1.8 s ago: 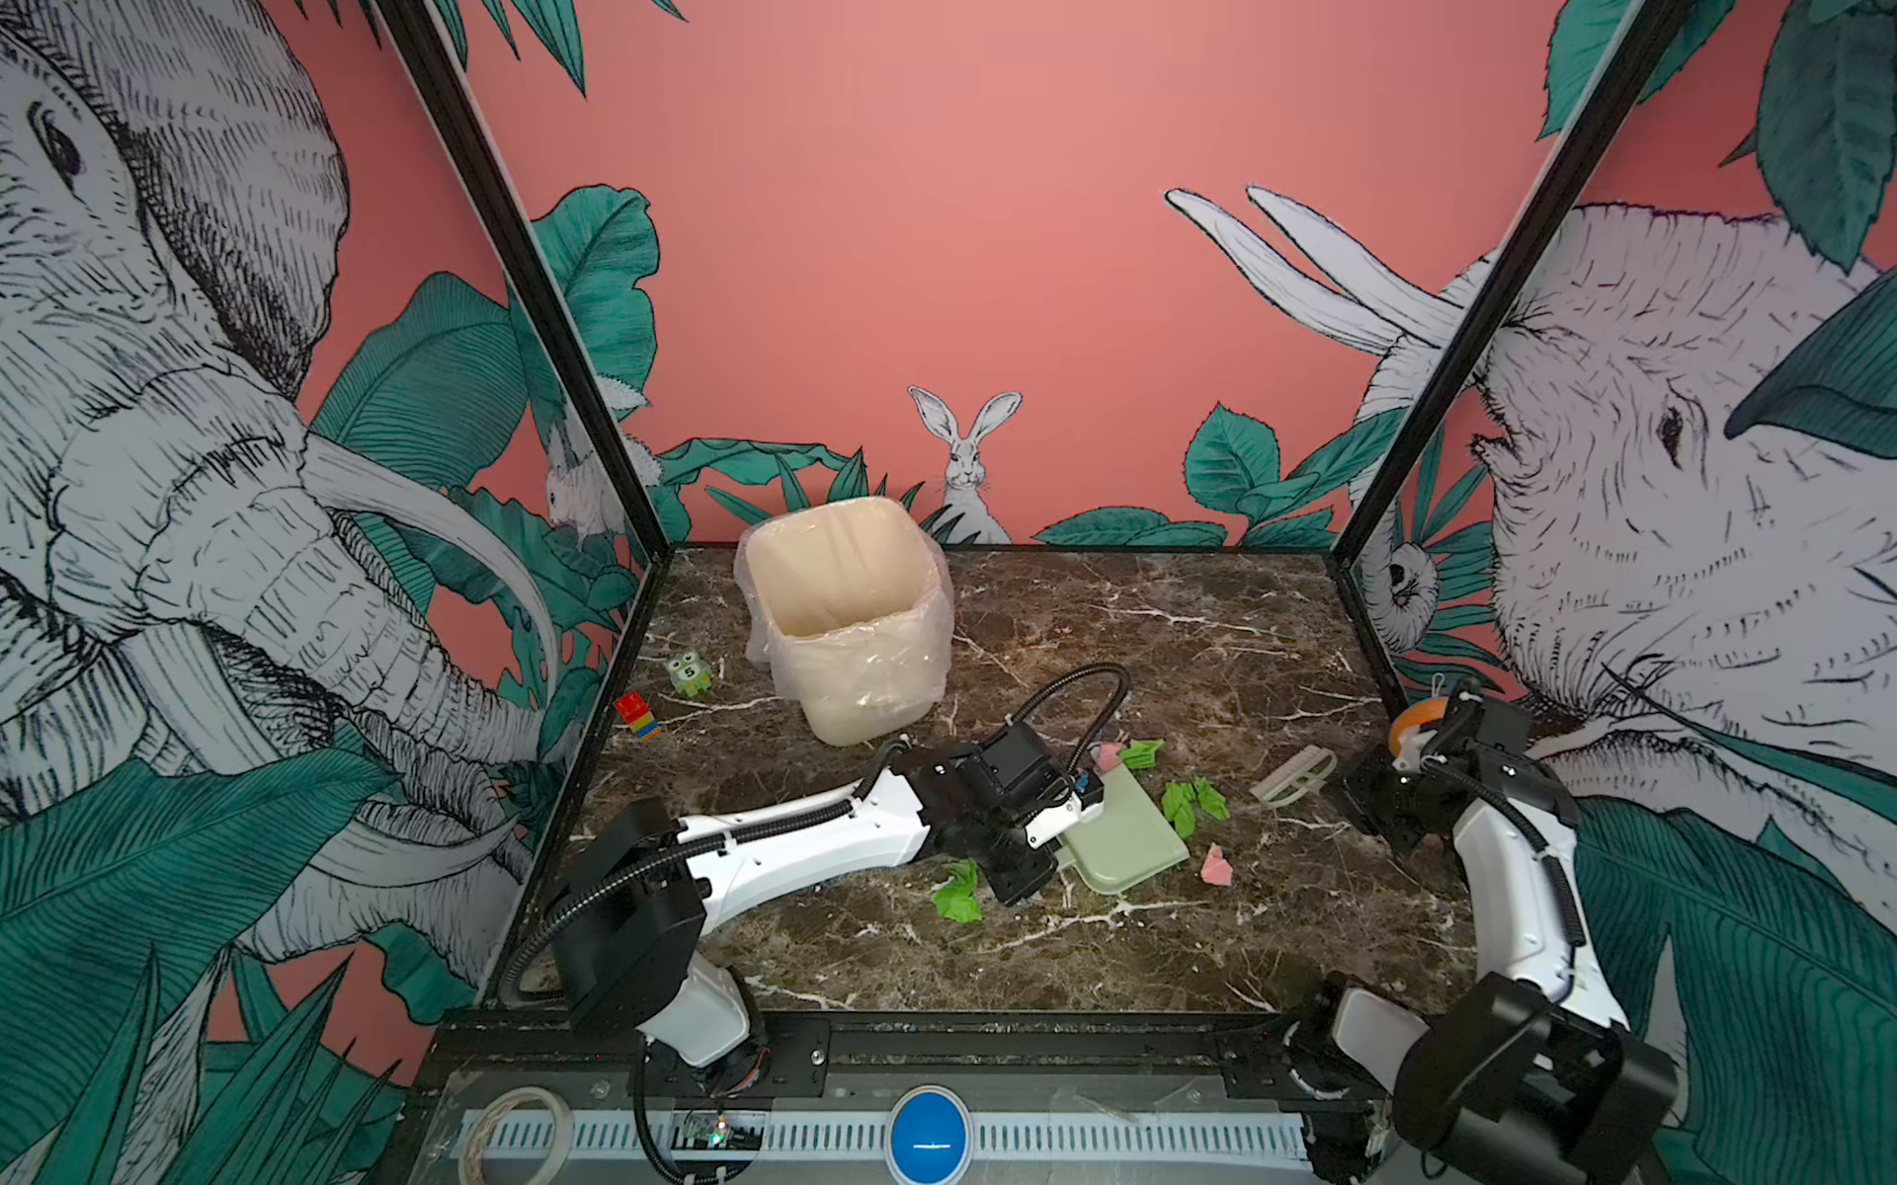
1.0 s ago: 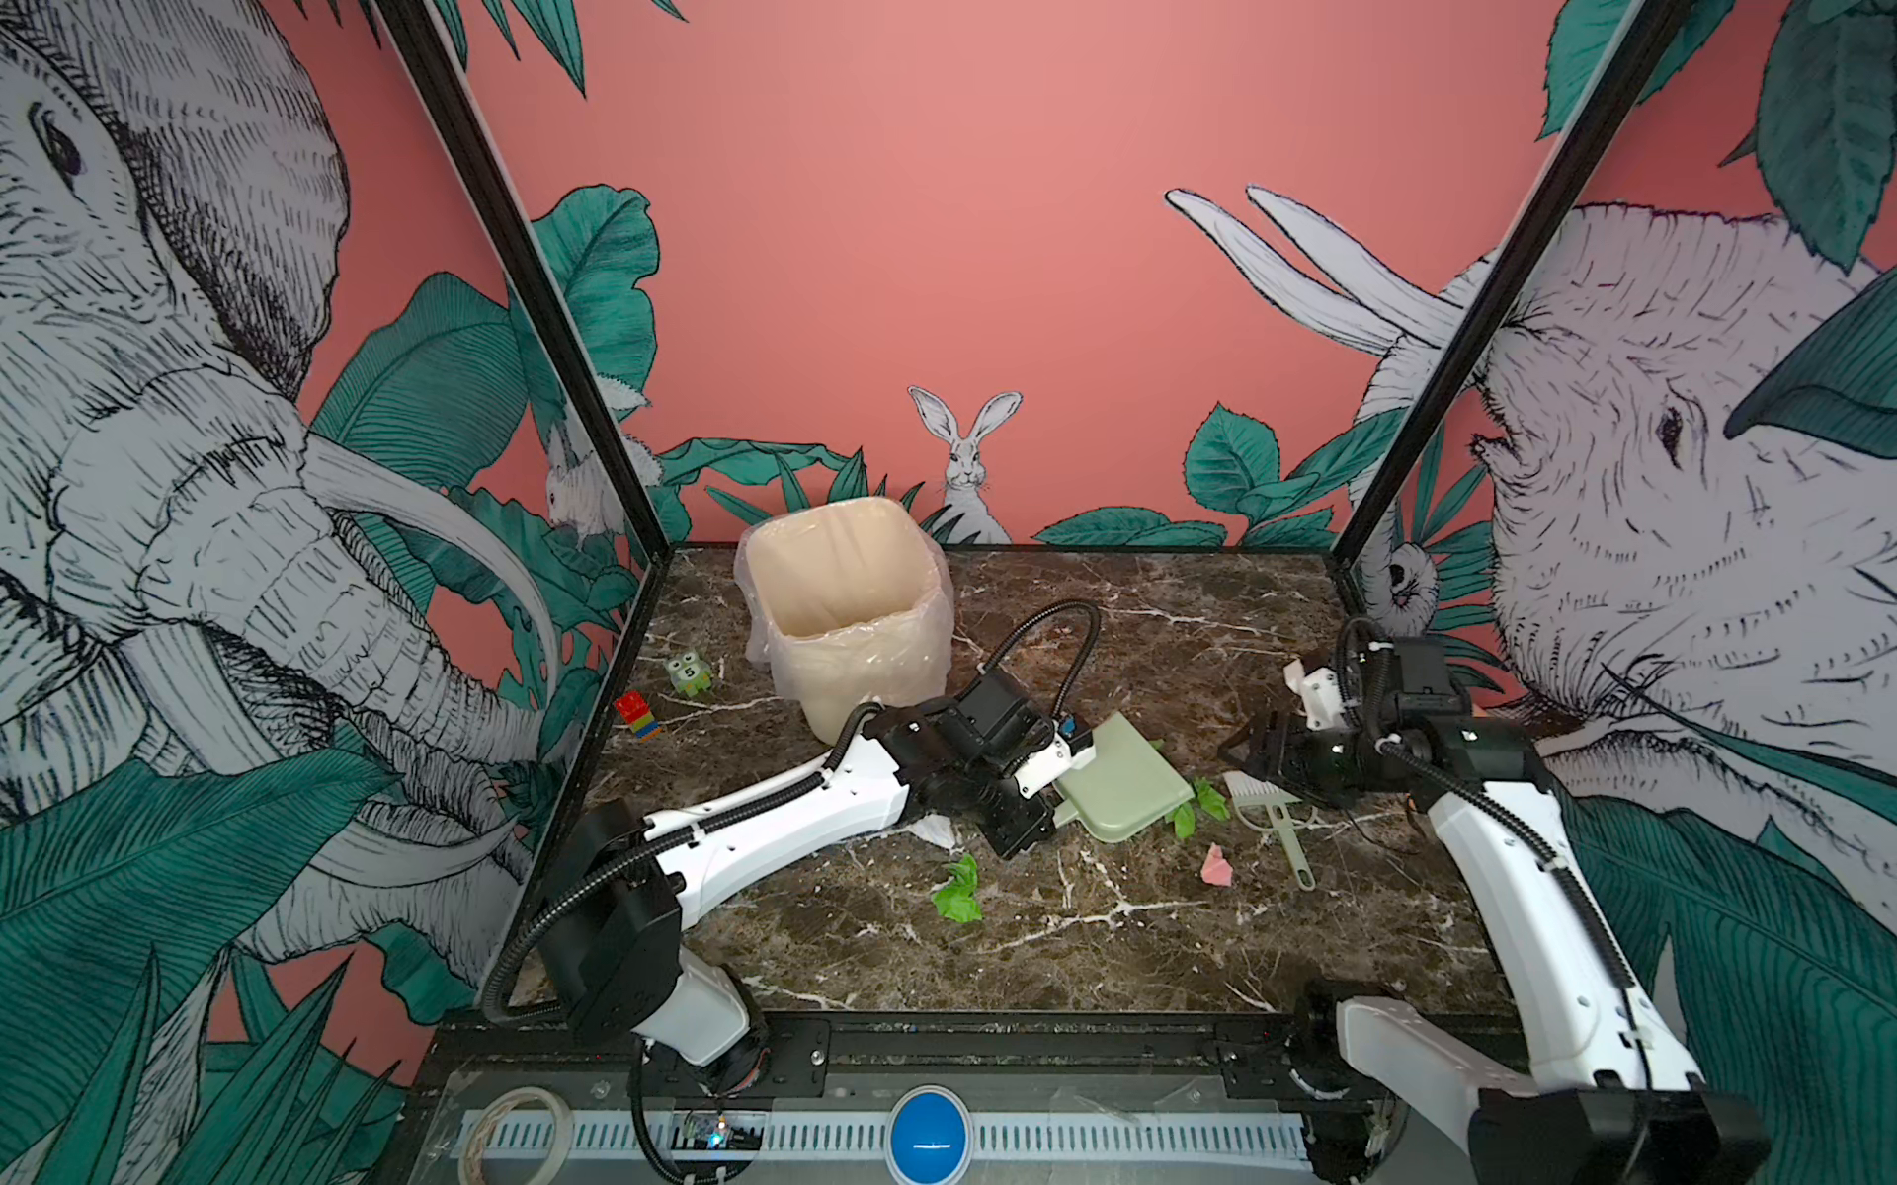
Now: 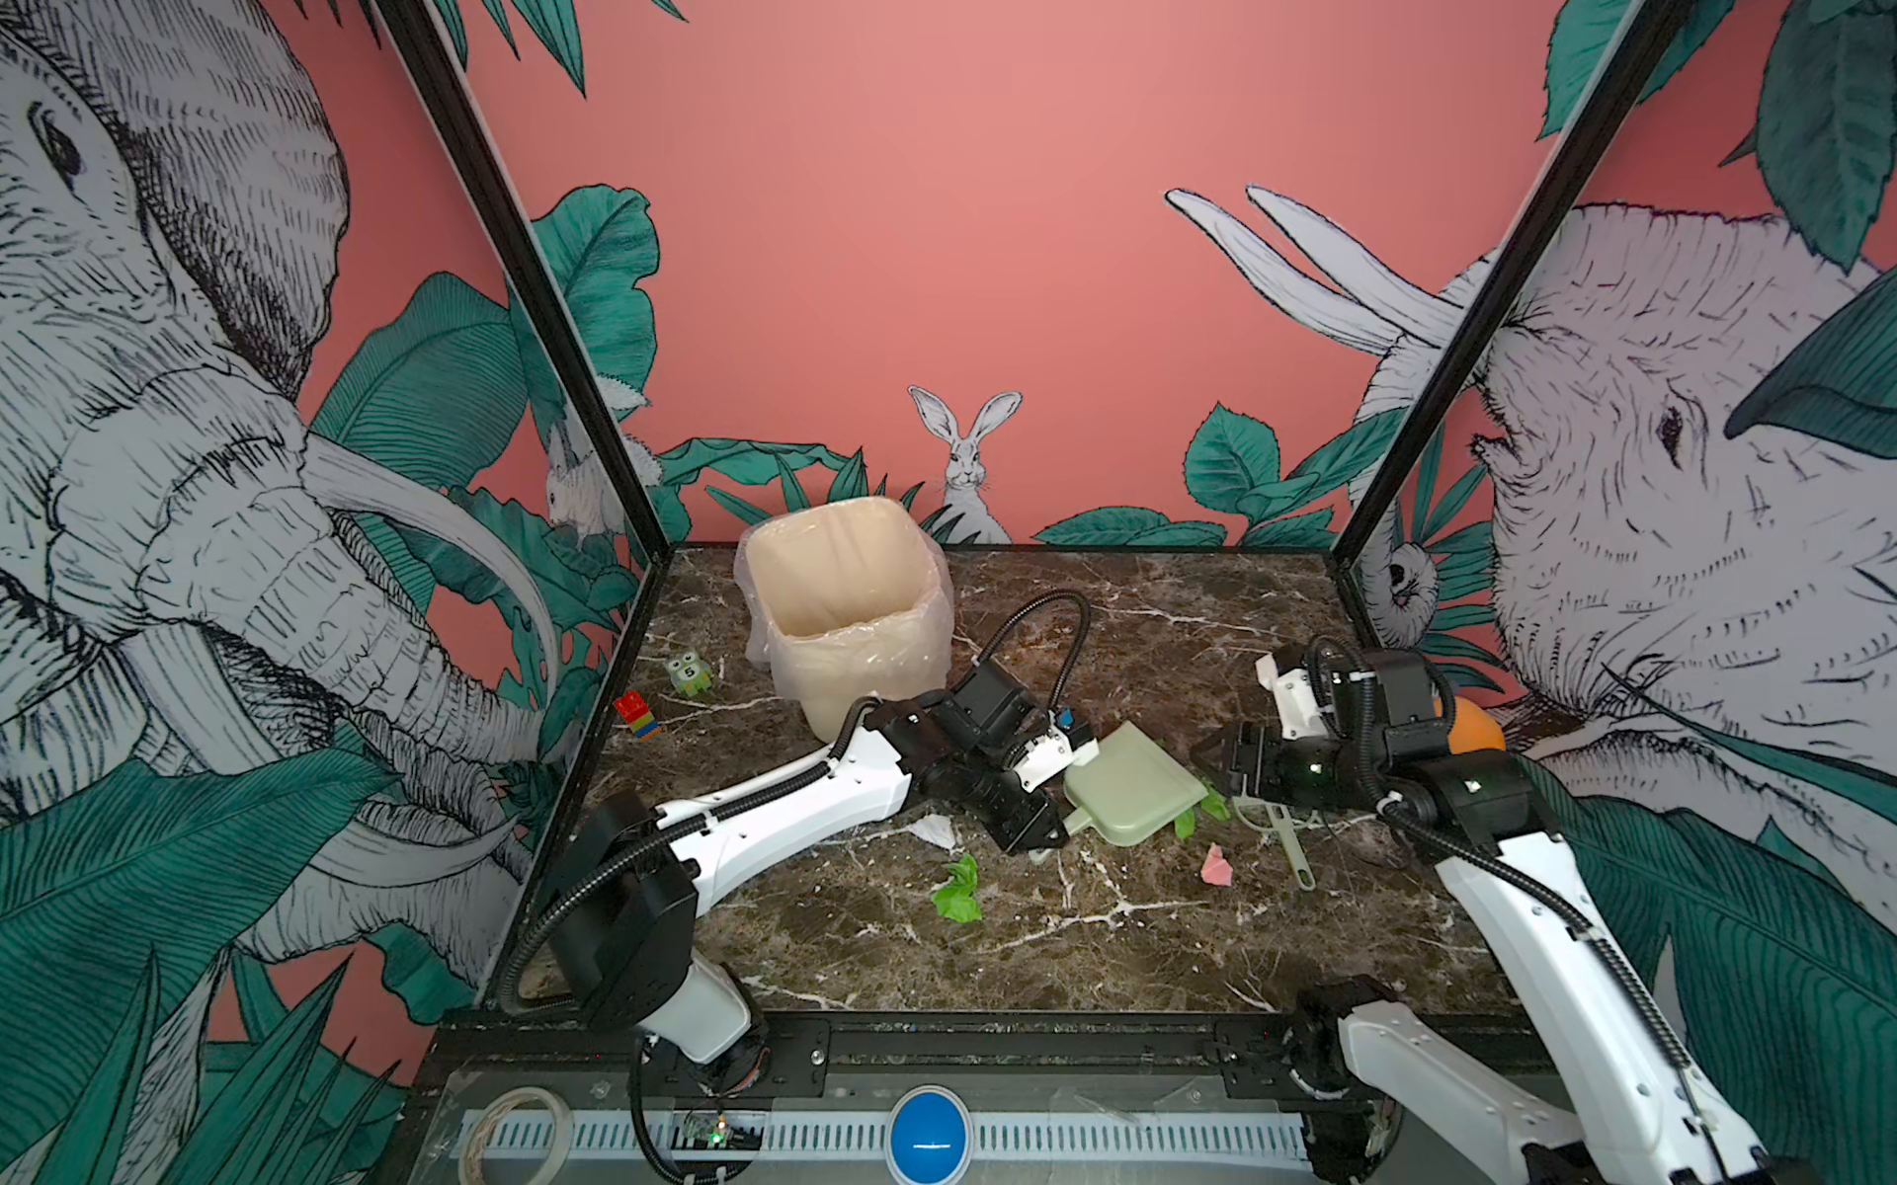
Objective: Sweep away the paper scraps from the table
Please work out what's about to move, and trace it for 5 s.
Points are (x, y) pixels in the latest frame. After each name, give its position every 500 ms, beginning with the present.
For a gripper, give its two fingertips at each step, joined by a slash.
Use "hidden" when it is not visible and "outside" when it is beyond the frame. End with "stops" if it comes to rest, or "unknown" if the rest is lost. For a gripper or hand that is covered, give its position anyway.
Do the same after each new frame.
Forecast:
light green dustpan: (1126, 788) (1109, 827) (1097, 832) (1097, 841) (1104, 851) (1107, 871) (1104, 902) (1092, 913) stops
robot's left gripper: (1059, 836)/(1065, 843) (1038, 868)/(1044, 874) (1032, 875)/(1038, 880) (1036, 880)/(1041, 886) (1030, 874)/(1045, 888) (959, 809)/(996, 859) (968, 803)/(996, 862) (961, 796)/(989, 853) (963, 799)/(992, 857) (968, 803)/(998, 863) (979, 794)/(1018, 854)
robot's right gripper: (1193, 754)/(1238, 764) (1156, 866)/(1184, 802) (1143, 876)/(1145, 806) (1124, 844)/(1125, 814) (1129, 840)/(1129, 837) (1144, 861)/(1144, 858) (1140, 900)/(1140, 897) (1119, 904)/(1119, 902) (1119, 901)/(1128, 863) (1161, 813)/(1202, 775) (1268, 782)/(1336, 790)

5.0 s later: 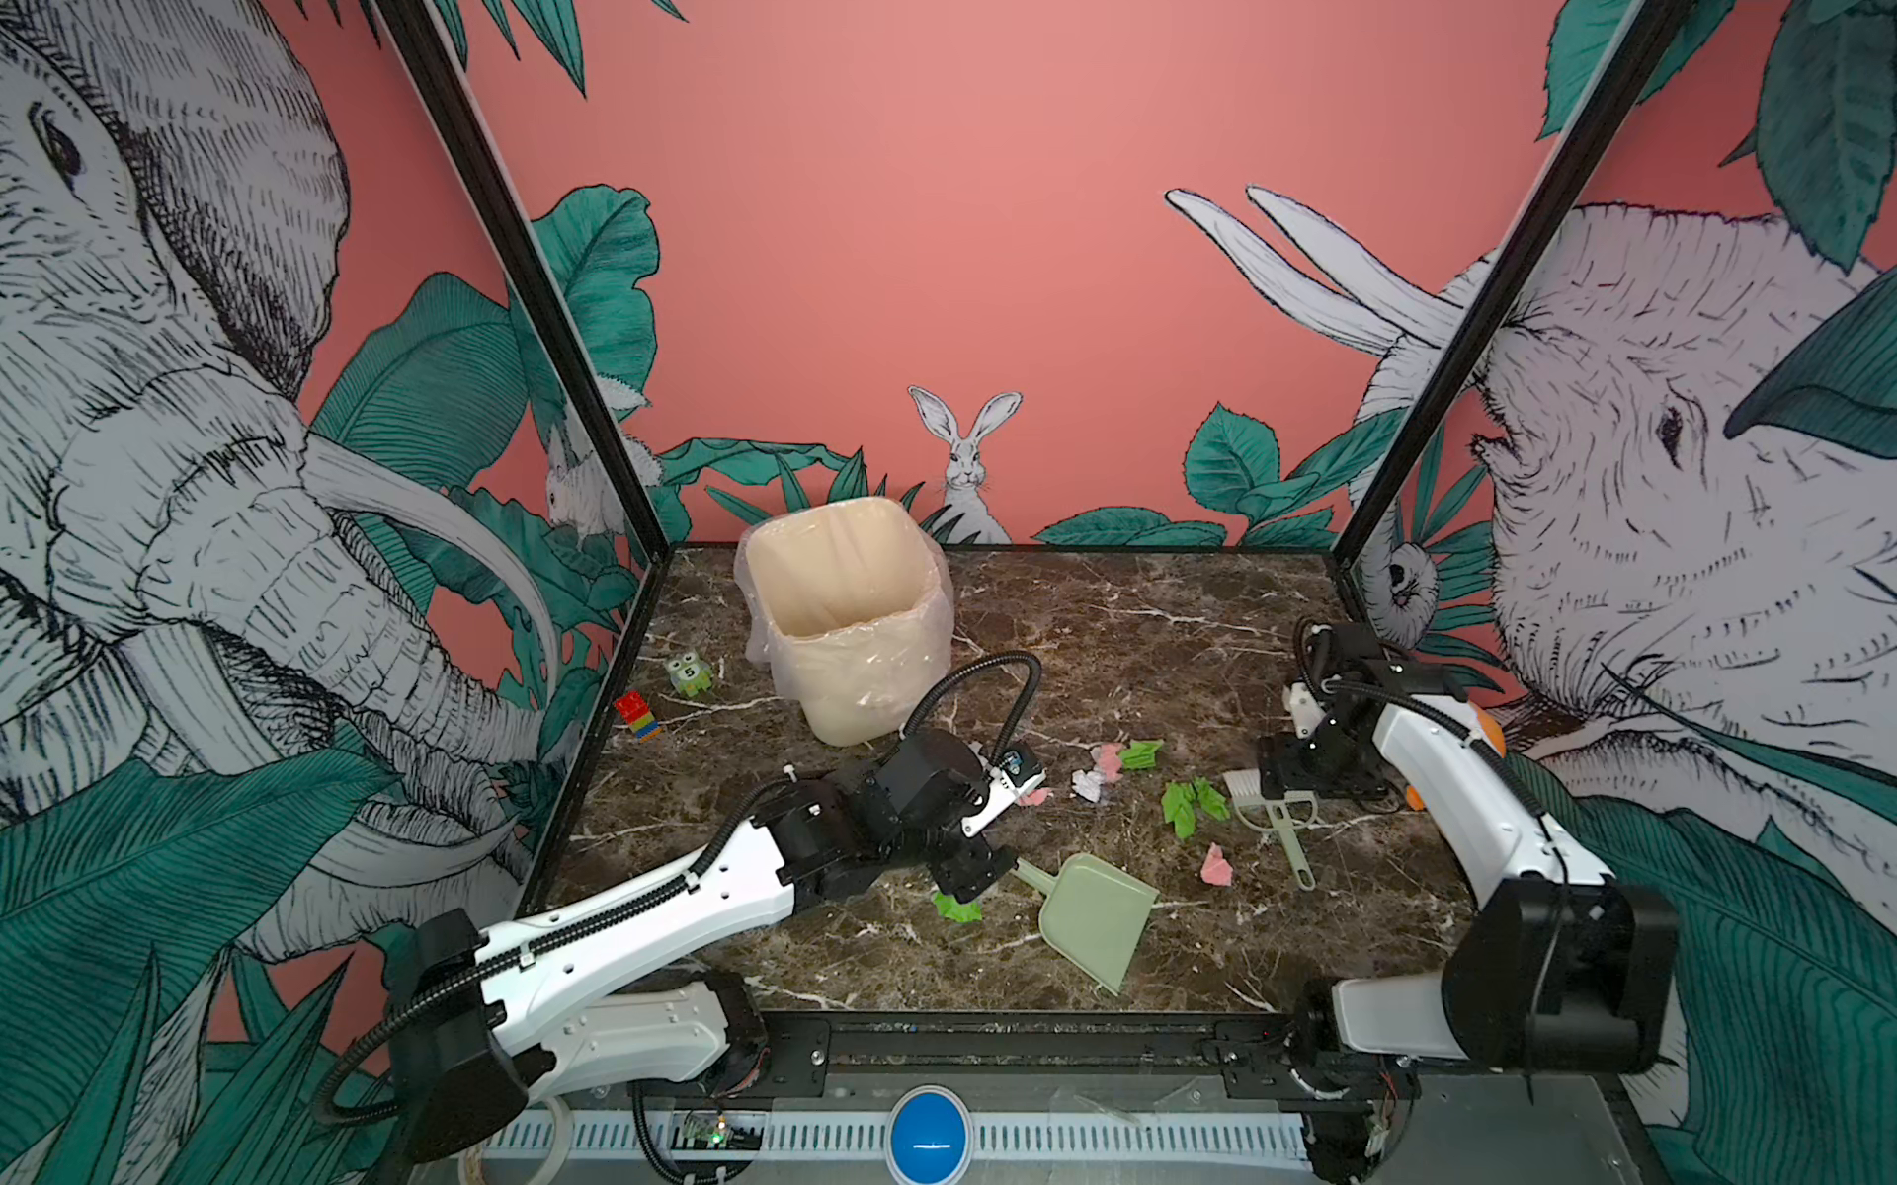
light green hand brush: (1275, 812) (1275, 812) (1273, 811) (1272, 809) (1272, 809) (1280, 806) (1266, 726) (1165, 655) (1104, 641) (1091, 644) (1079, 618)
robot's left gripper: (979, 795)/(1017, 854) (982, 790)/(1022, 851) (980, 792)/(1021, 853) (981, 791)/(1022, 851) (980, 790)/(1022, 851) (977, 788)/(1021, 847) (1011, 723)/(1066, 757) (1087, 678)/(1128, 687) (1098, 659)/(1127, 664) (1092, 648)/(1100, 649) (1071, 616)/(1074, 615)
robot's right gripper: (1266, 786)/(1333, 791) (1268, 819)/(1336, 852) (1253, 828)/(1312, 867) (1240, 836)/(1289, 866) (1266, 849)/(1285, 858) (1271, 849)/(1280, 853) (1262, 784)/(1271, 786) (1167, 722)/(1176, 722) (1114, 713)/(1123, 711) (1108, 723)/(1116, 720) (1141, 681)/(1194, 685)

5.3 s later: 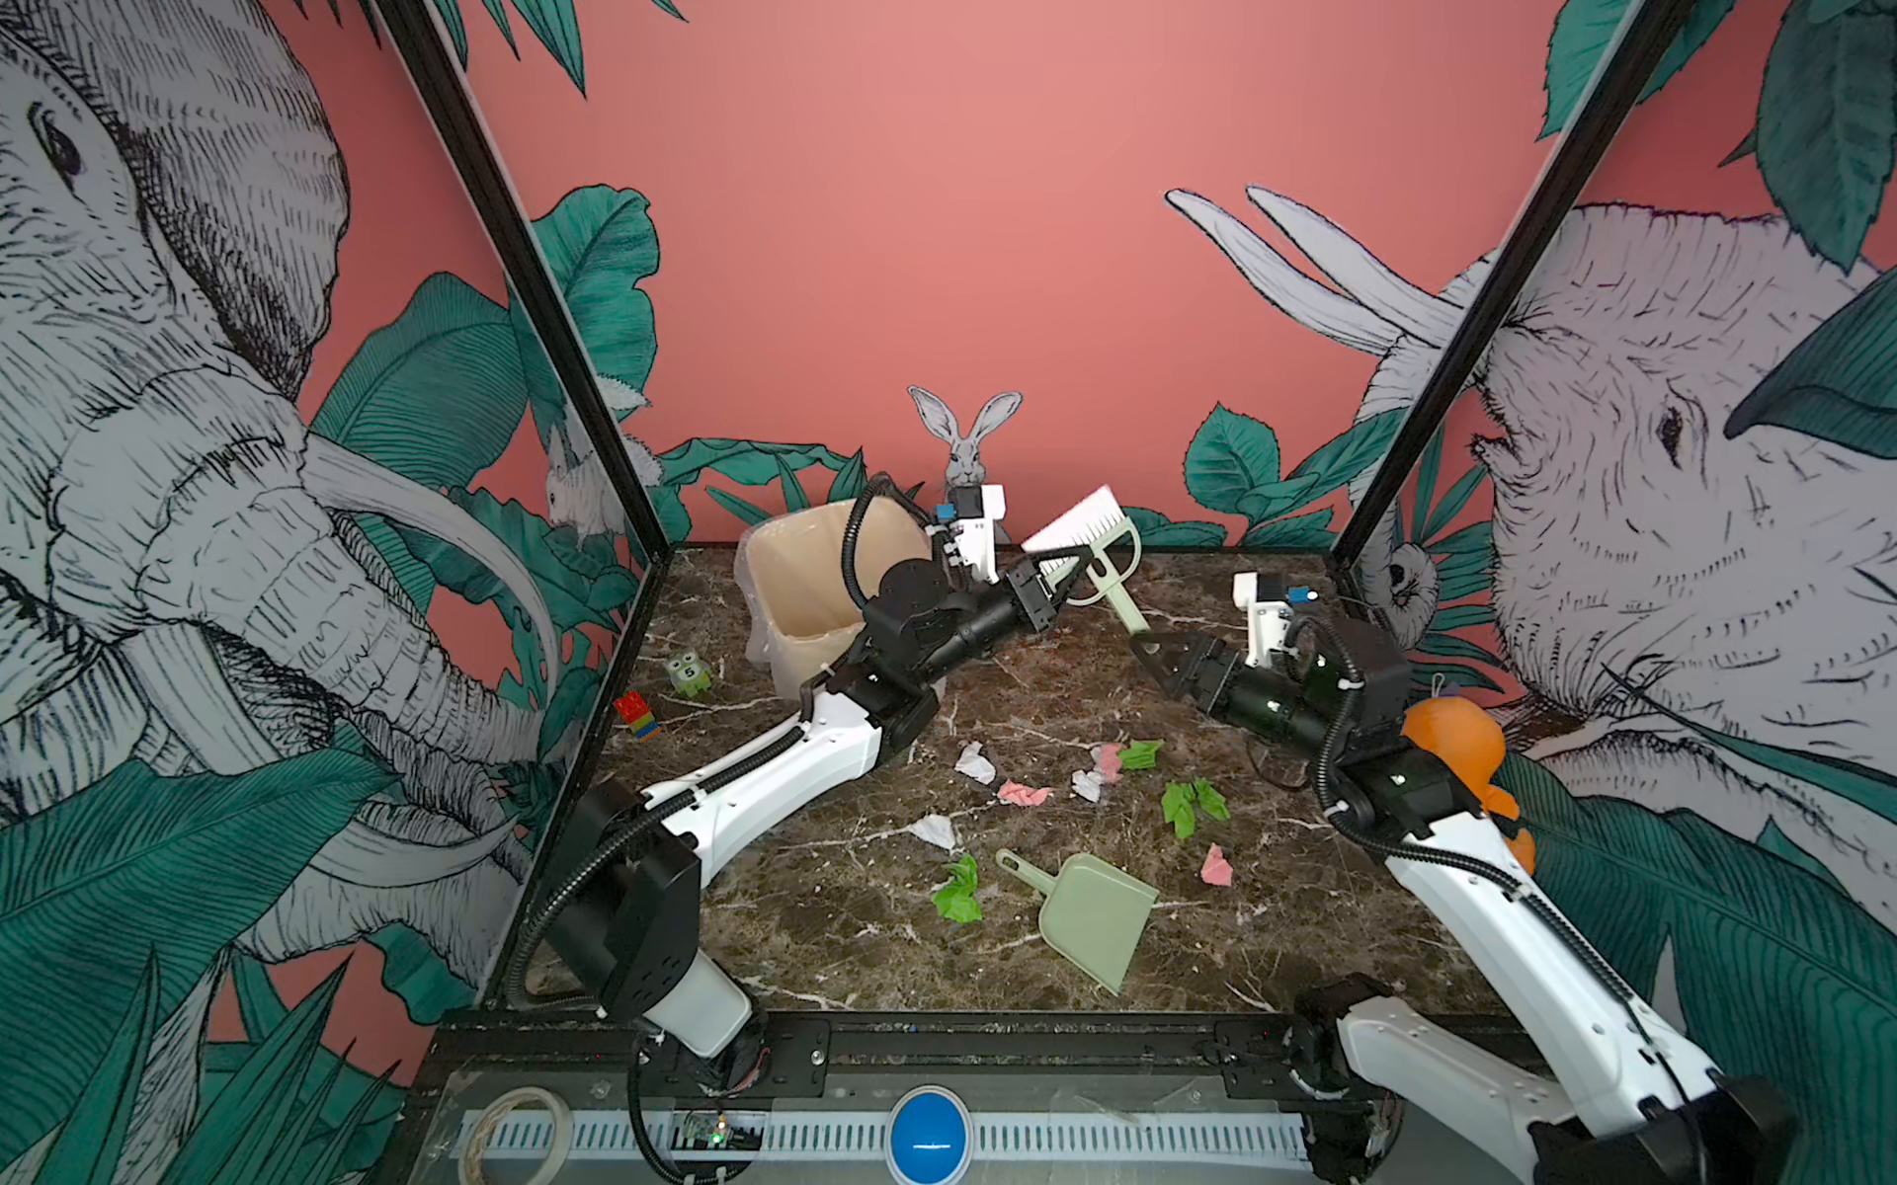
light green hand brush: (1091, 545) (1102, 531) (1105, 527) (1103, 525) (1103, 528) (1111, 534) (1152, 564) (1190, 598) (1194, 624) (1215, 646) (1221, 656)
robot's left gripper: (1086, 551)/(1088, 550) (1100, 534)/(1101, 534) (1096, 532)/(1098, 531) (1095, 532)/(1097, 531) (1099, 534)/(1101, 534) (1099, 538)/(1104, 536) (1045, 618)/(1094, 616) (1004, 800)/(1044, 857) (1025, 813)/(1051, 879) (1044, 831)/(1066, 893) (1034, 833)/(1060, 887)
robot's right gripper: (1133, 641)/(1159, 659) (1139, 596)/(1137, 605) (1157, 606)/(1152, 613) (1161, 604)/(1157, 608) (1159, 605)/(1157, 608) (1161, 606)/(1160, 607) (1228, 611)/(1228, 612) (1250, 653)/(1250, 653) (1254, 675)/(1254, 676) (1270, 691)/(1271, 692) (1276, 703)/(1278, 704)

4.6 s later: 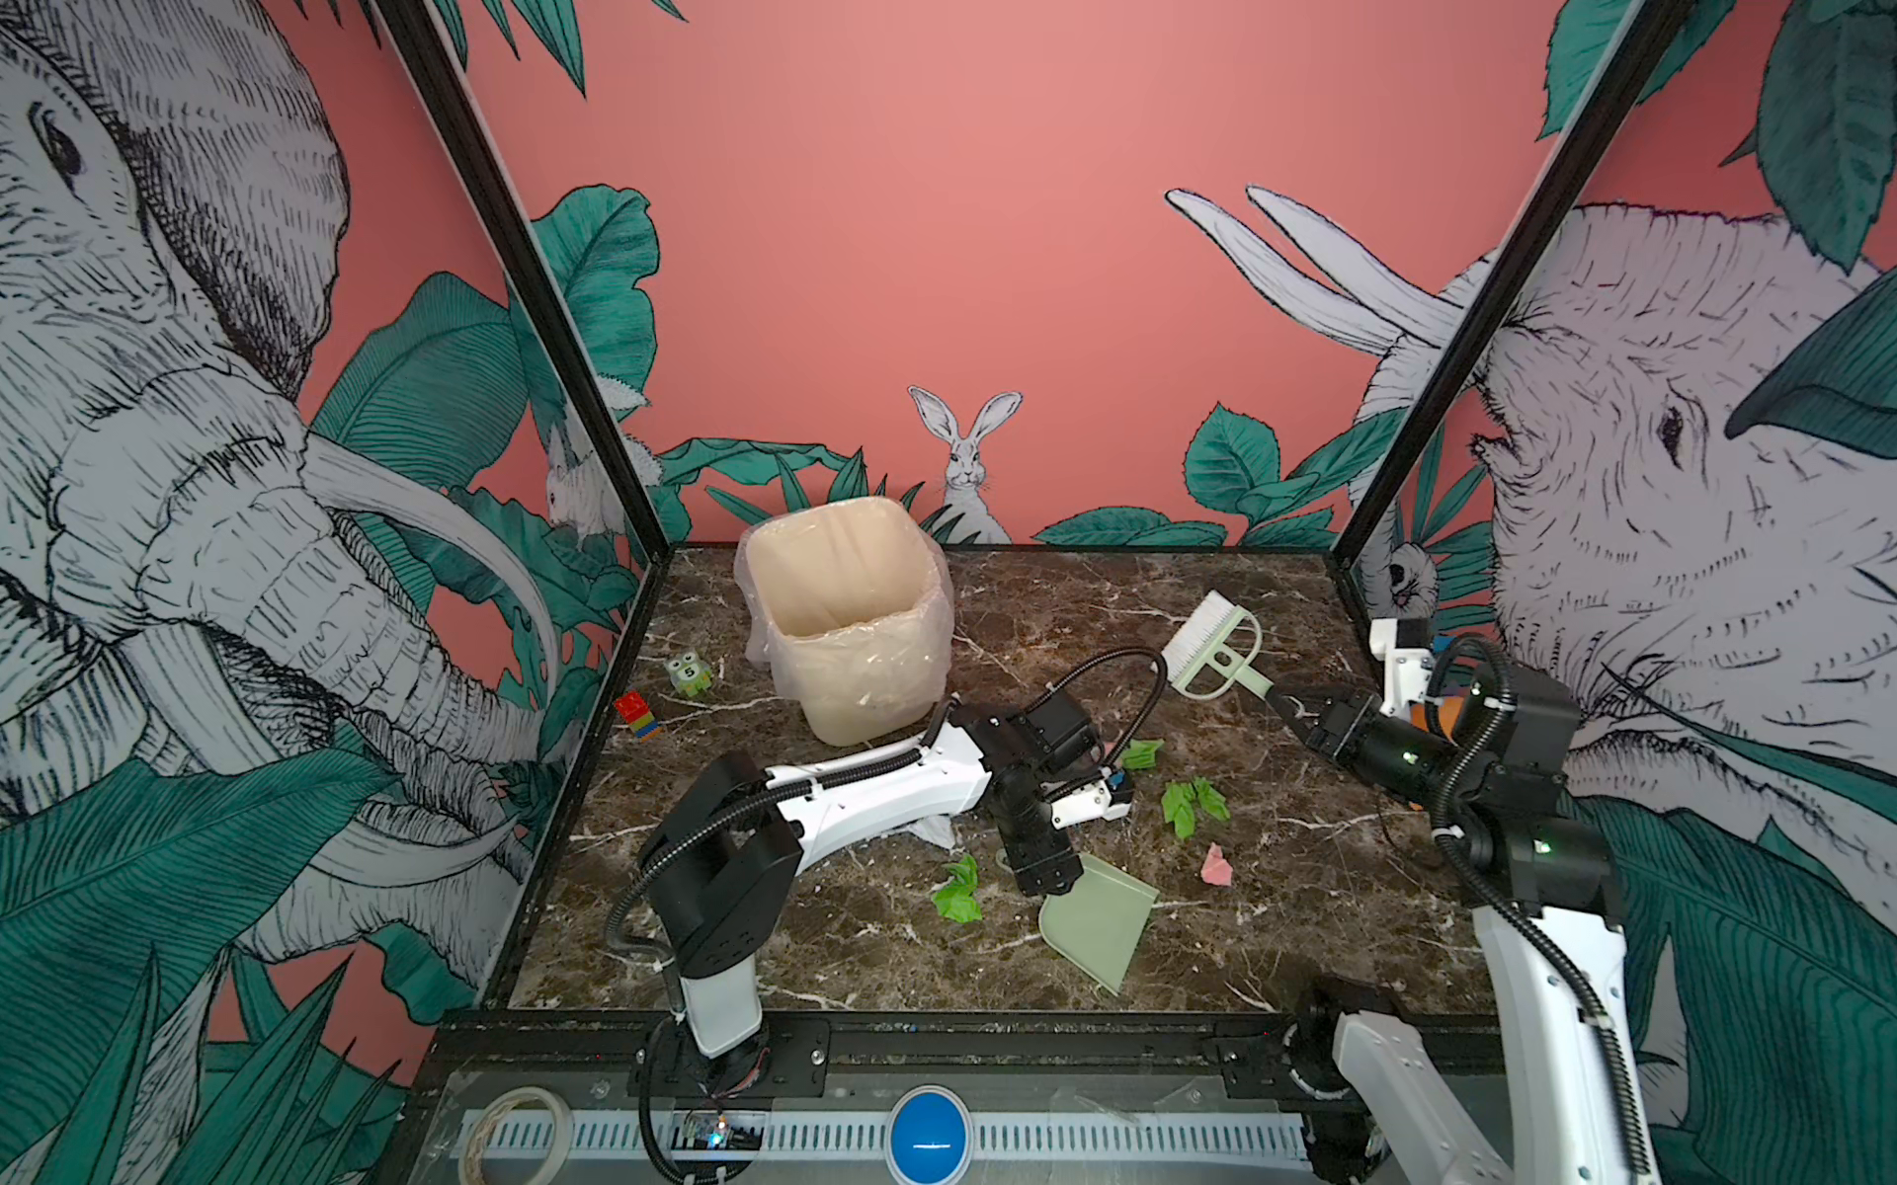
robot's left gripper: (1042, 830)/(1065, 890) (1032, 838)/(1058, 892) (1015, 865)/(1043, 914) (998, 889)/(1030, 935) (1007, 872)/(1038, 922) (1023, 890)/(1053, 936) (1024, 897)/(1053, 938) (998, 876)/(1018, 925) (1014, 894)/(1027, 939) stops

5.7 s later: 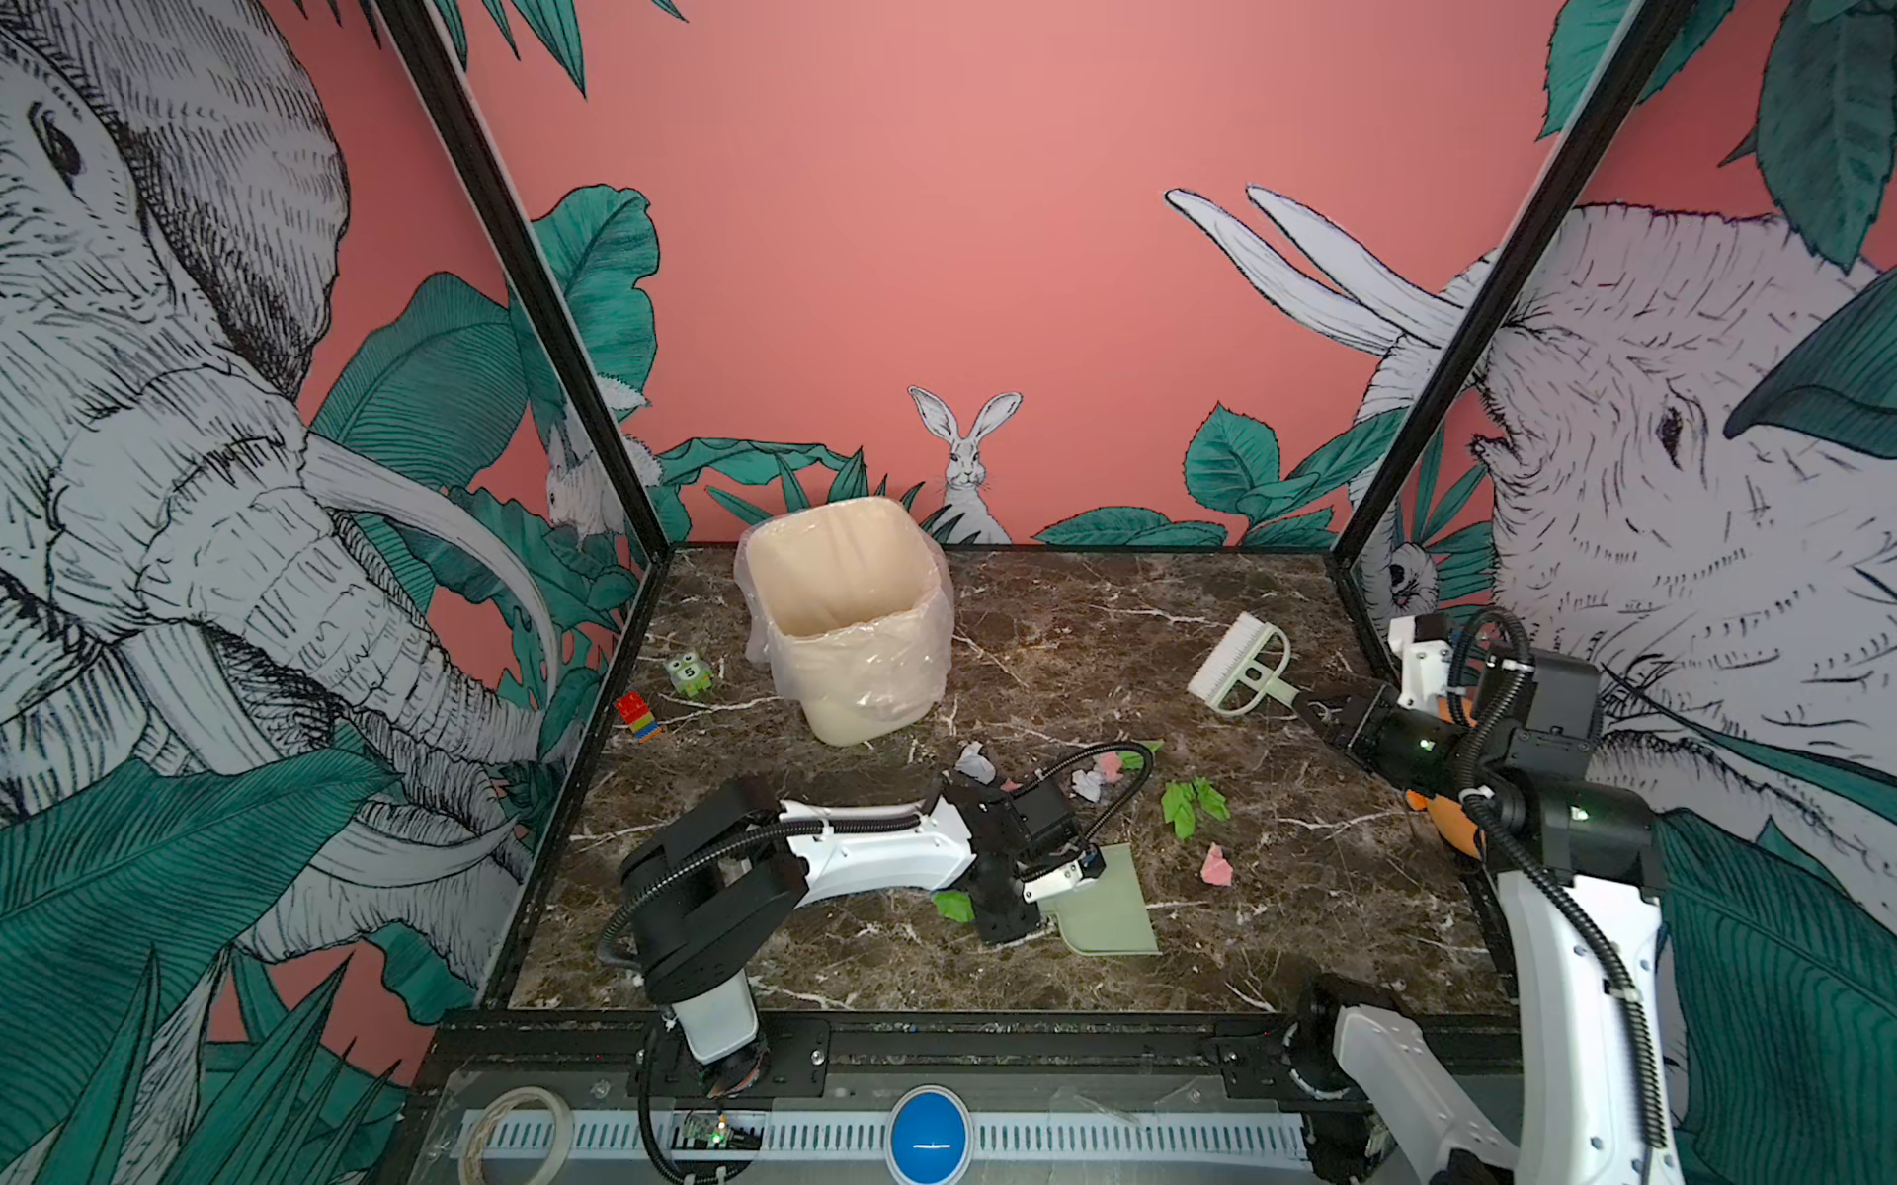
light green dustpan: (1094, 901) (1105, 876) (1110, 859) (1095, 873) (1102, 881) (1094, 888) (1091, 892) (1089, 892) (1088, 892) (1088, 883) (1089, 870)
light green hand brush: (1245, 670) (1255, 691) (1262, 724) (1262, 801) (1270, 857) (1253, 863) (1221, 868) (1205, 868) (1199, 870) (1193, 854) (1191, 827)
pink paper scrap: (1215, 868) (1215, 868) (1215, 868) (1215, 868) (1215, 868) (1211, 868) (1184, 871) (1160, 870) (1156, 868) (1145, 868) (1127, 868)
robot's right gripper: (1297, 700)/(1299, 701) (1297, 700)/(1298, 701) (1300, 739)/(1302, 740) (1286, 794)/(1288, 794) (1281, 851)/(1284, 851) (1264, 853)/(1266, 853) (1229, 862)/(1231, 862) (1224, 854)/(1226, 854) (1212, 863)/(1214, 863) (1183, 865)/(1185, 864) (1157, 865)/(1159, 865)

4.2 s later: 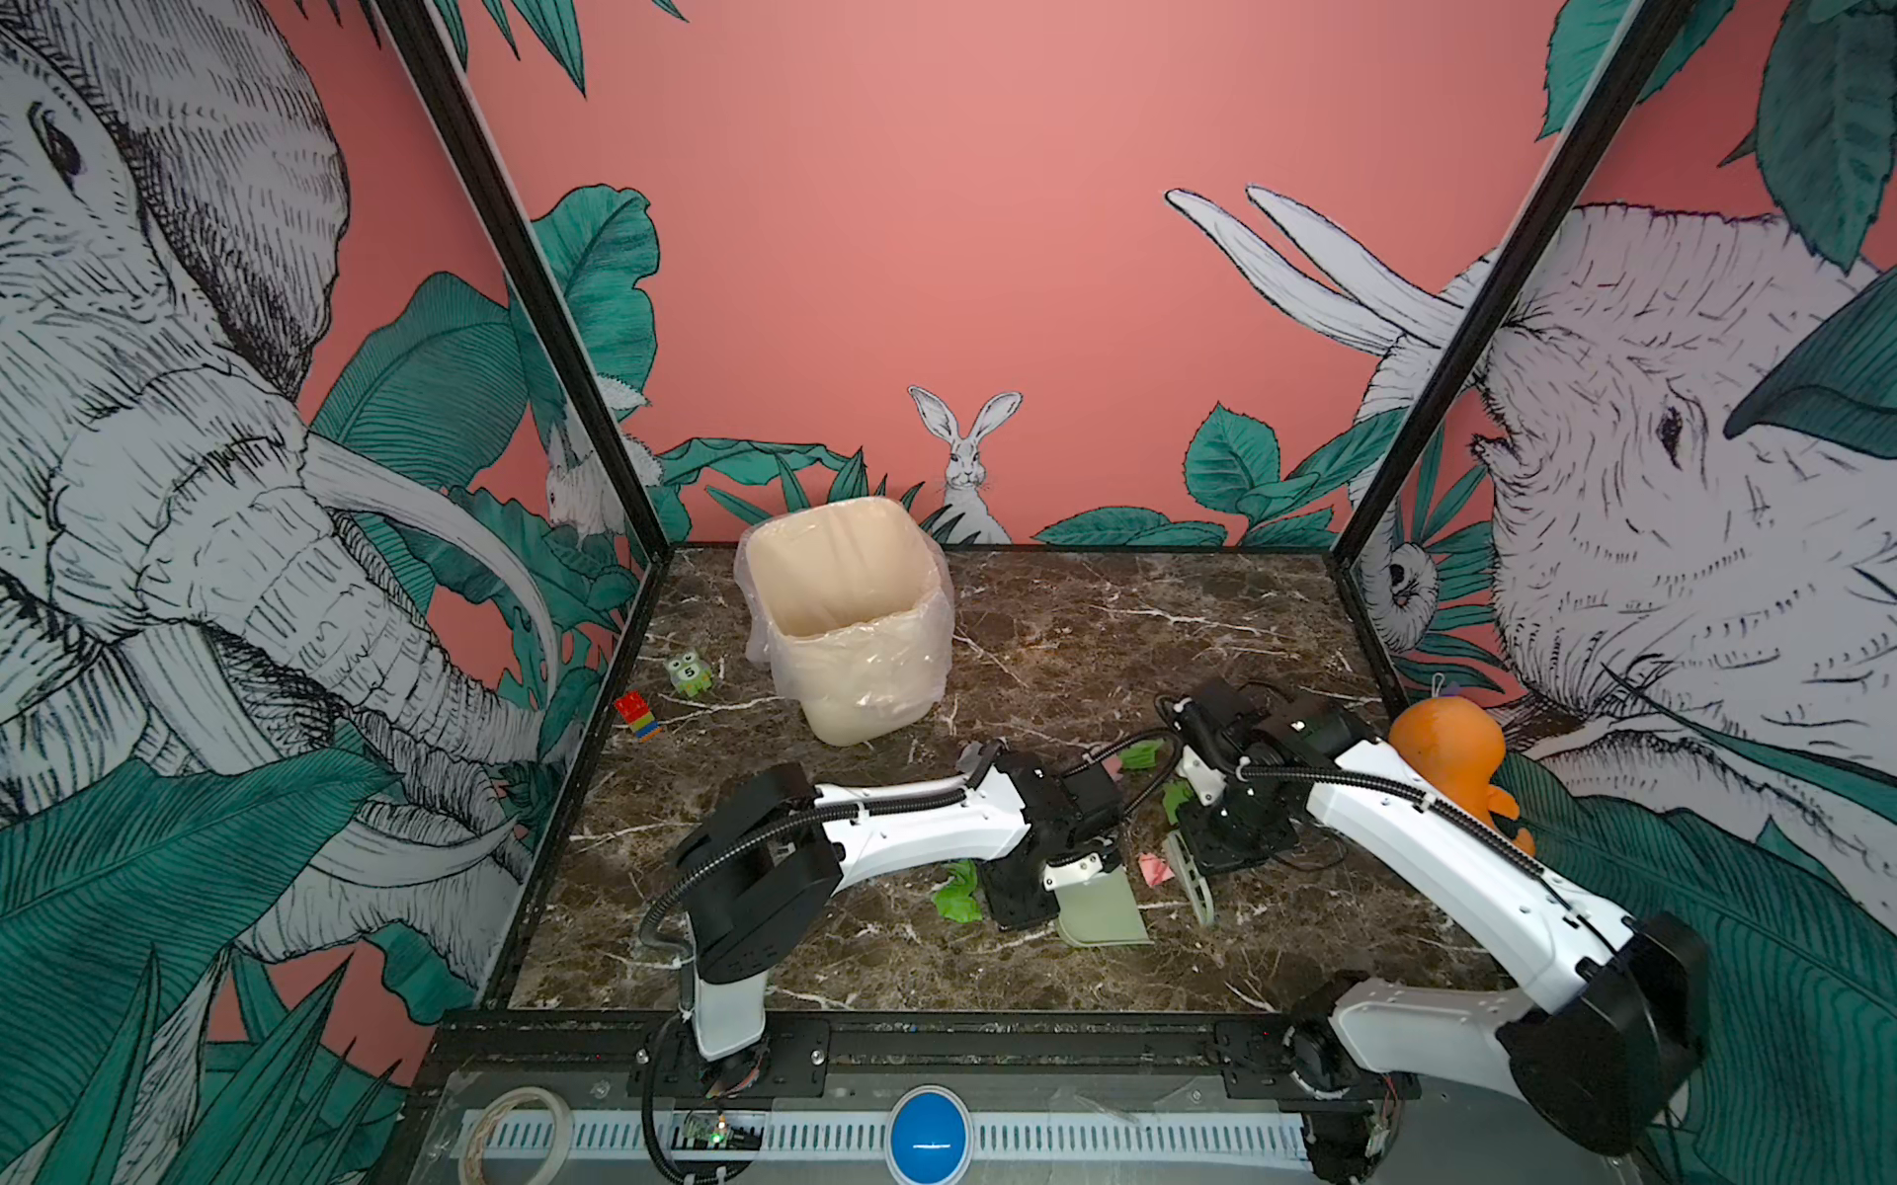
light green dustpan: (1088, 892) (1089, 878) (1090, 864) (1084, 837) (1053, 755) (1001, 675) (900, 618) hidden hidden (791, 521) (802, 550)
light green hand brush: (1195, 871) (1192, 843) (1190, 816) (1190, 790) (1197, 767) (1192, 753) (1179, 751) (1170, 751) stops
pink paper scrap: (1156, 868) (1138, 868) (1120, 868) (1100, 851) (1070, 766) (1019, 686) (915, 632) hidden hidden hidden hidden
robot's left gripper: (1010, 906)/(1014, 919) (1011, 905)/(1015, 918) (1021, 890)/(1026, 903) (1004, 873)/(1010, 885) (971, 815)/(980, 825) (923, 744)/(935, 753) (824, 697)/(838, 702) (760, 660)/(775, 663) (731, 624)/(746, 631) (742, 606)/(753, 616) (740, 620)/(746, 633)
robot's right gripper: (1205, 864)/(1207, 863) (1157, 871)/(1159, 871) (1183, 854)/(1185, 854) (1236, 782)/(1238, 782) (1261, 756)/(1263, 757) (1241, 757)/(1243, 758) (1232, 752)/(1233, 753) (1227, 752)/(1229, 752) stops

